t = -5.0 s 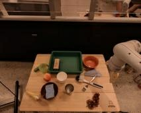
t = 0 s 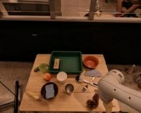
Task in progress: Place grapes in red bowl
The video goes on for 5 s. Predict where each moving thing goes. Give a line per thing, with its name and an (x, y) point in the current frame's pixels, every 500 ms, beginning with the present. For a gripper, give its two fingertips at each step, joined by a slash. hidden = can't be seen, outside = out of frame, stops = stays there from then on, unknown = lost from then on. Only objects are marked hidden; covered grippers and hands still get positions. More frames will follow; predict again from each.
robot's right gripper: (107, 109)/(96, 91) (107, 111)/(95, 93) (106, 112)/(95, 95) outside/(94, 96) outside/(94, 97) outside/(94, 98) (102, 112)/(91, 97) (101, 111)/(89, 95) (101, 109)/(89, 94) (100, 108)/(89, 94) (100, 108)/(90, 93)

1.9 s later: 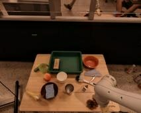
dark red grapes: (93, 101) (93, 101) (93, 101) (93, 101) (93, 101) (93, 101) (93, 101) (93, 101) (93, 100) (93, 96) (93, 92)
robot's right gripper: outside/(94, 97) outside/(94, 98) outside/(92, 97) (101, 111)/(89, 96) (101, 109)/(89, 94) (100, 109)/(89, 94) (100, 108)/(90, 93) (99, 106)/(92, 96) (96, 102)/(95, 100) (96, 99)/(95, 98) (97, 96)/(96, 95)

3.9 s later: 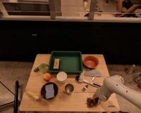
dark red grapes: (93, 101) (93, 97) (93, 93) (93, 89) (92, 85) (92, 81) (92, 77) (92, 73) (92, 70) (91, 67) (90, 66)
robot's right gripper: (96, 102)/(94, 99) (96, 100)/(95, 99) (97, 97)/(96, 96) (98, 94)/(98, 93) (100, 91)/(97, 86) (98, 84)/(98, 83) (98, 79)/(97, 79) (97, 75)/(96, 74) (96, 72)/(95, 71) (95, 69)/(94, 68) (93, 66)/(93, 65)

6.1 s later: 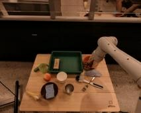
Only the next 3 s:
dark red grapes: (89, 64) (88, 64) (87, 65) (89, 61) (90, 59) stops
robot's right gripper: (92, 65)/(91, 64) (90, 65)/(90, 64) (89, 65)/(88, 65) (92, 63)/(91, 62) (92, 61)/(92, 60) stops

